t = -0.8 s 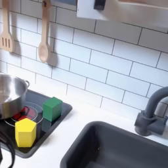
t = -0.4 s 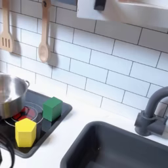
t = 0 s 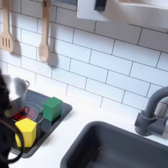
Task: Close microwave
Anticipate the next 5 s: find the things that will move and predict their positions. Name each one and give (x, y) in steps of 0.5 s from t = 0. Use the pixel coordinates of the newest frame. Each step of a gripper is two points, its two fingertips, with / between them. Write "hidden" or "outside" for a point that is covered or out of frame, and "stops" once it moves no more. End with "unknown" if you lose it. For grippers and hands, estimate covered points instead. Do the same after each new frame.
white microwave door: (123, 12) (123, 12) (123, 12) (123, 12) (123, 12) (123, 12) (123, 13) (123, 11) (123, 8) (124, 7) (124, 6)
black robot gripper: outside outside (6, 150)/(43, 162) (23, 131)/(63, 148) (42, 114)/(83, 131) (61, 100)/(100, 115) (72, 89)/(110, 102) (79, 75)/(116, 86) (82, 63)/(118, 72) (86, 57)/(120, 65) (92, 50)/(126, 57)

